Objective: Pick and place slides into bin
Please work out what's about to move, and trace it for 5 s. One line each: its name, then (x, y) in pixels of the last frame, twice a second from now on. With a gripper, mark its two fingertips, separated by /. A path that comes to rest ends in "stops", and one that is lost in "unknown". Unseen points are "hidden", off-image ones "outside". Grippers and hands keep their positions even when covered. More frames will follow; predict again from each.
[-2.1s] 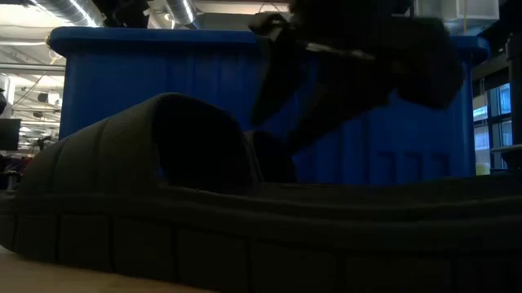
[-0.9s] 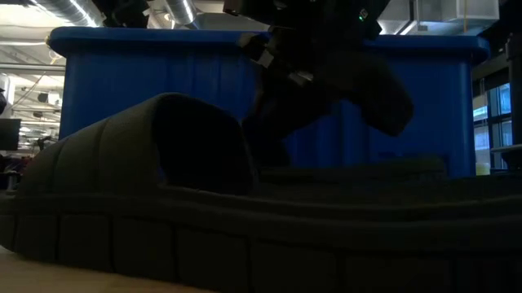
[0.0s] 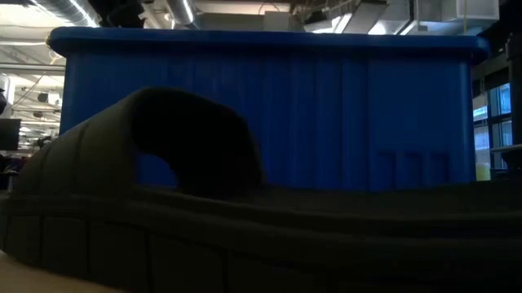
right gripper: outside (204, 42)/(215, 47) (214, 80)/(224, 85) (218, 112)/(228, 117) (215, 119)/(225, 124) (212, 123)/(225, 129) (209, 124)/(228, 131) (208, 121)/(234, 131) (221, 71)/(246, 85) (237, 31)/(260, 29) outside

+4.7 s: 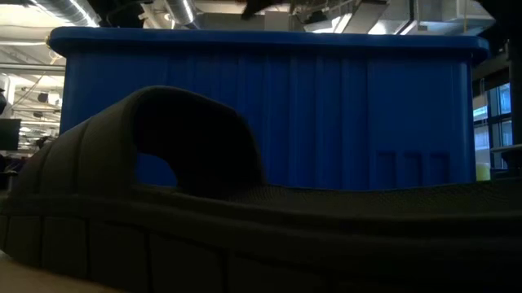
dark olive slide sandal: (254, 210) (254, 210) (254, 210) (254, 210) (254, 210) (238, 183) (205, 103) (216, 2) (247, 5) (238, 20) (228, 36)
right gripper: (244, 17)/(265, 7) outside (212, 16)/(224, 18) (239, 98)/(247, 122) (229, 122)/(244, 142) (230, 120)/(242, 137) (232, 81)/(246, 91) outside outside outside (228, 24)/(238, 33)

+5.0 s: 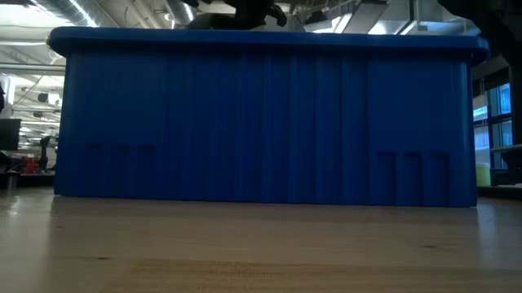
dark olive slide sandal: (228, 36) (225, 38) (221, 39) (218, 42) (212, 49) hidden hidden hidden hidden hidden hidden
right gripper: (228, 24)/(238, 33) (226, 24)/(236, 33) (224, 24)/(235, 34) (222, 26)/(232, 35) (217, 34)/(228, 41) (233, 48)/(246, 54) (259, 65)/(273, 70) (260, 81)/(274, 85) (255, 93)/(270, 97) (260, 92)/(274, 96) (261, 94)/(276, 98)
left gripper: (195, 7)/(209, 3) (192, 12)/(207, 8) (190, 17)/(205, 14) (188, 25)/(205, 22) (192, 42)/(208, 41) (188, 52)/(205, 50) (162, 68)/(178, 66) (153, 83)/(169, 81) (150, 97)/(166, 95) (147, 106)/(163, 104) (148, 104)/(164, 103)

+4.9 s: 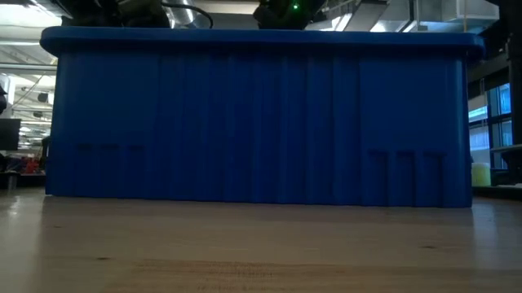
right gripper: (261, 94)/(276, 98) (262, 94)/(277, 98) (264, 94)/(279, 98) (277, 94)/(292, 98) (295, 94)/(309, 98) (328, 88)/(343, 92) (385, 78)/(400, 82) (425, 84)/(440, 88) (431, 97)/(446, 101) (418, 121)/(433, 125) (413, 131)/(428, 135)
left gripper: (147, 106)/(163, 104) (151, 99)/(167, 98) (154, 92)/(171, 91) (163, 86)/(180, 84) (166, 81)/(183, 79) (150, 79)/(166, 78) (125, 80)/(141, 79) (100, 92)/(117, 91) (93, 107)/(109, 105) (95, 125)/(112, 123) (98, 133)/(114, 131)

